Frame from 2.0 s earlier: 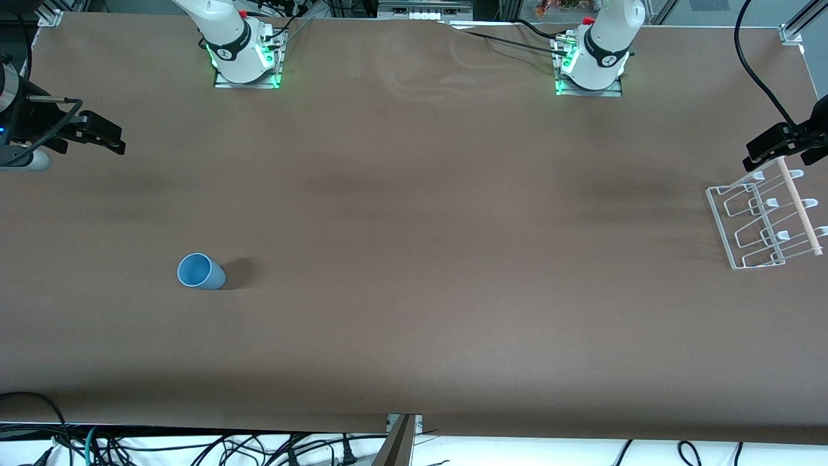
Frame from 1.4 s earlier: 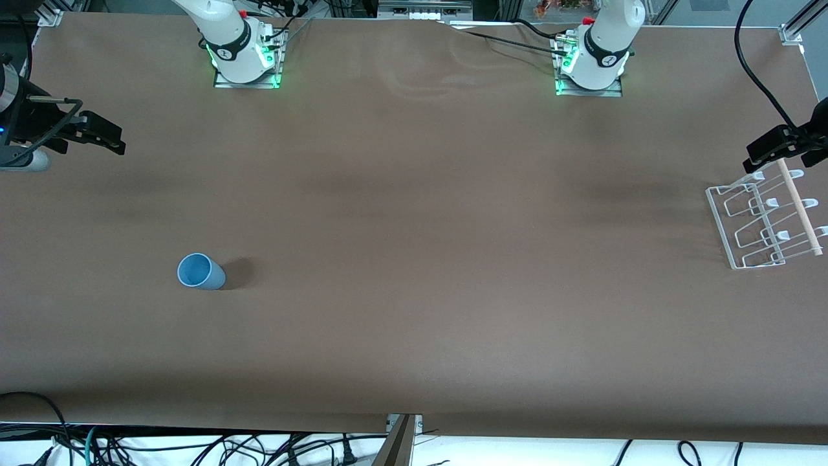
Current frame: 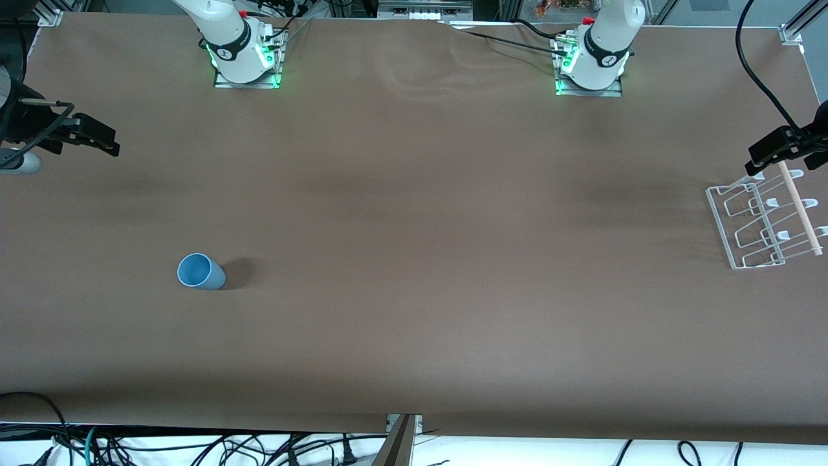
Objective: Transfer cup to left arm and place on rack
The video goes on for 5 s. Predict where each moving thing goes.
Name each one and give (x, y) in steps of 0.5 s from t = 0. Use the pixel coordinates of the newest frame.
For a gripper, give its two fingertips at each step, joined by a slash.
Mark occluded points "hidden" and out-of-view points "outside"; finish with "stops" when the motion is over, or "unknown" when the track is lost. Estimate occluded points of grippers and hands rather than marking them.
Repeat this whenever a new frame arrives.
blue cup: (201, 272) (201, 272) (201, 272) (201, 272) (201, 272) (201, 272) (201, 272) (201, 272) (201, 272) (216, 265) (268, 254)
robot's right gripper: (63, 149)/(115, 151) (61, 150)/(113, 152) (61, 150)/(113, 152) (72, 177)/(121, 181) (94, 226)/(138, 228) (134, 250)/(173, 251) (149, 260)/(185, 261) (161, 270)/(196, 270) (179, 268)/(191, 268) (199, 266)/(201, 266) (252, 255)/(254, 255)

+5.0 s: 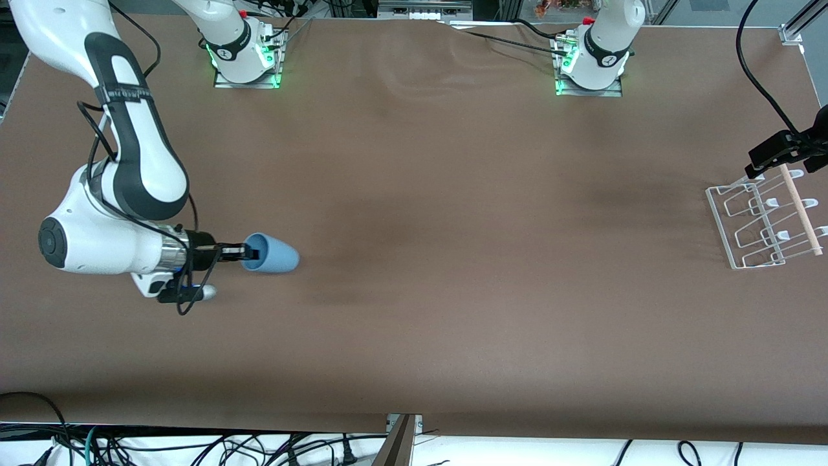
blue cup: (270, 254) (328, 250) (386, 247) (437, 243) (459, 231) (472, 224) (477, 220) (481, 220) (483, 221) (501, 223) (575, 224)
robot's left gripper: (749, 173)/(804, 167) (751, 177)/(806, 171) (694, 188)/(746, 190) (651, 194)/(695, 212) (574, 221)/(608, 257) (523, 218)/(541, 259) (506, 208)/(518, 249) (495, 203)/(506, 243) (489, 211)/(500, 244) (494, 214)/(504, 244) (577, 212)/(596, 243)
robot's right gripper: (256, 255)/(258, 255) (331, 246)/(333, 246) (395, 250)/(396, 250) (422, 243)/(424, 243) (447, 229)/(449, 229) (458, 223)/(460, 223) (463, 219)/(465, 219) (467, 221)/(469, 221) (469, 221)/(470, 221) (471, 221)/(473, 221) (451, 235)/(468, 232)

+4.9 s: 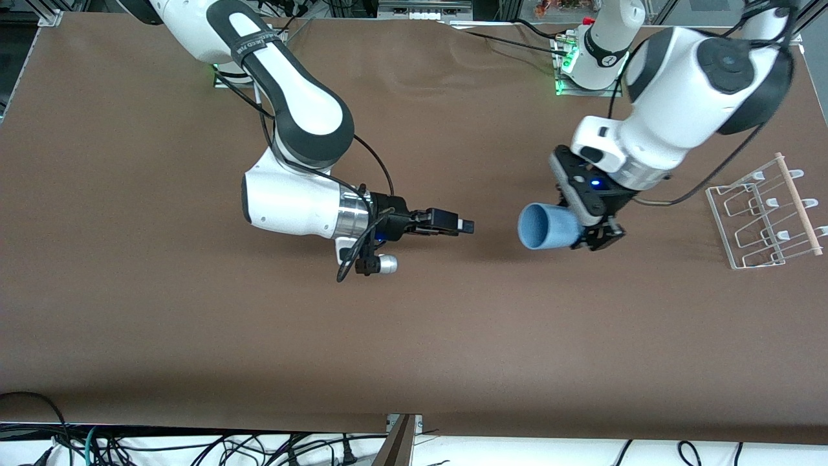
blue cup: (550, 227) (654, 218) (734, 204) hidden hidden hidden (809, 146) (808, 150) (806, 153) hidden hidden
robot's left gripper: (557, 215)/(573, 246) (655, 202)/(679, 229) (744, 180)/(774, 204) (804, 142)/outside (809, 131)/outside (797, 129)/(821, 152) (807, 129)/outside (803, 133)/(827, 155) (793, 141)/(818, 163) (783, 151)/(807, 173) (787, 153)/(820, 182)
robot's right gripper: (460, 230)/(473, 227) (382, 242)/(406, 236) (305, 251)/(339, 242) (190, 236)/(234, 230) (85, 190)/(139, 191) (81, 170)/(136, 173) stops

